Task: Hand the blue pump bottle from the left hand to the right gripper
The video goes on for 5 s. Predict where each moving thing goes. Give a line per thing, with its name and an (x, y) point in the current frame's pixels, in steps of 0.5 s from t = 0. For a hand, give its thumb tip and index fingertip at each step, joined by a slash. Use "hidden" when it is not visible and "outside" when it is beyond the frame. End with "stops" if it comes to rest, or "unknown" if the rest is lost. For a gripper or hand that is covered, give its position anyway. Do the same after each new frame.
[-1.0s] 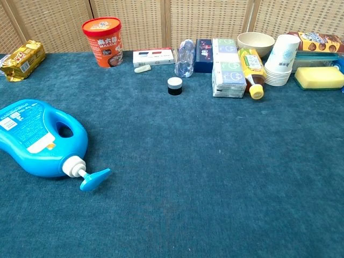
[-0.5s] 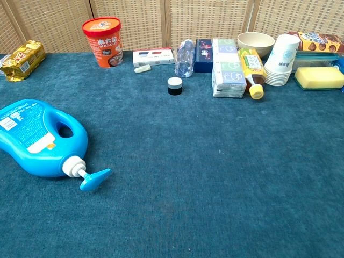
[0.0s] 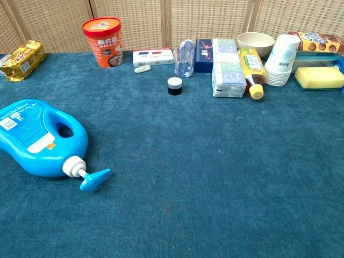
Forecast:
blue pump bottle: (41, 140) (41, 140) (41, 140) (40, 140) (36, 139) (24, 121) (15, 77) (68, 66) (146, 74) (216, 75) (253, 82)
left robot hand: outside (12, 178)/(80, 132) (63, 189)/(122, 147) (75, 184)/(112, 161) (70, 178)/(95, 161) (75, 134)/(70, 118) (45, 45)/(33, 31) (58, 2)/(38, 0) outside outside outside
right robot hand: outside outside outside outside outside outside outside outside outside (342, 44)/(324, 4) (335, 58)/(306, 1)

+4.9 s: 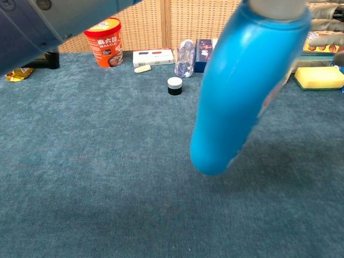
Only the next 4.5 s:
blue pump bottle: (248, 82) (273, 82) (294, 94) (302, 100) (305, 96) (311, 94) (321, 78) (328, 66) (335, 54) (339, 43)
right robot hand: (335, 58)/(306, 1) outside (328, 38)/(277, 0) (321, 40)/(263, 6) (318, 37)/(271, 8) (320, 35)/(285, 9) outside outside outside outside

